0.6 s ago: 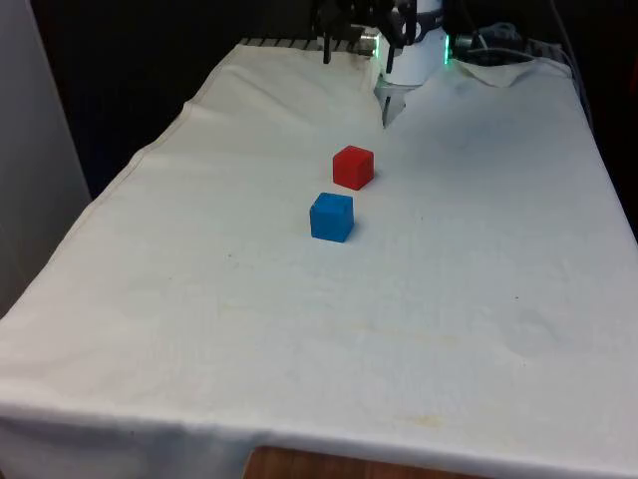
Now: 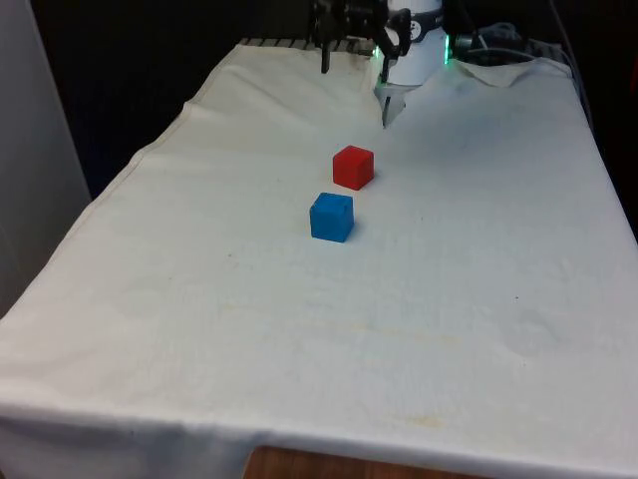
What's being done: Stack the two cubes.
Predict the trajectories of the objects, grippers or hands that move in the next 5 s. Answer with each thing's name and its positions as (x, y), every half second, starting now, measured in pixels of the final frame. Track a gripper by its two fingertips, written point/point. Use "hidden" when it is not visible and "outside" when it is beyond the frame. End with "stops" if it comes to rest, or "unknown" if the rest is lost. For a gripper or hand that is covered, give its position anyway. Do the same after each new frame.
red cube: (353, 168) (353, 168) (353, 168) (353, 168) (353, 168) (353, 168) (354, 168) (356, 163) (355, 138) (354, 117) (354, 109)
robot gripper: (325, 72)/(384, 82) (328, 94)/(385, 105) (332, 117)/(385, 129) (334, 132)/(386, 144) (335, 147)/(385, 159) (335, 160)/(382, 172) (338, 165)/(377, 176) (343, 162)/(372, 172) (342, 137)/(373, 147) (340, 116)/(372, 126) (339, 107)/(372, 117)

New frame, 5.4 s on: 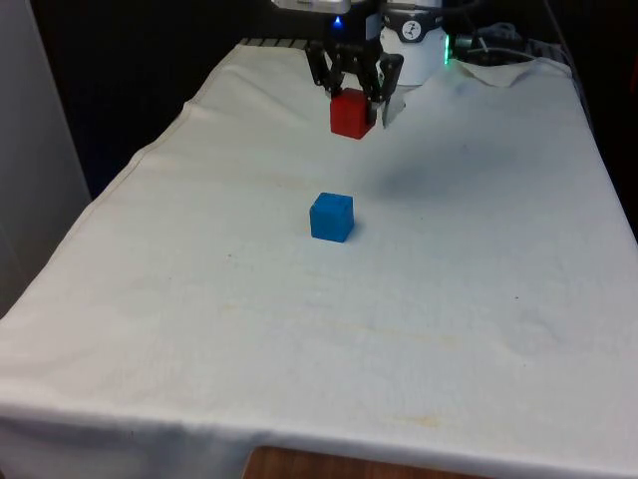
red cube: (353, 113) (343, 126) (340, 133) (338, 144) (337, 161) (337, 171) (336, 183) stops
robot gripper: (337, 111)/(372, 123) (327, 123)/(362, 137) (324, 129)/(359, 144) (322, 140)/(357, 156) (321, 157)/(356, 173) (322, 167)/(356, 183) (321, 178)/(355, 194) (315, 180)/(357, 198) (309, 167)/(360, 186) (306, 144)/(364, 163) (308, 113)/(372, 130)

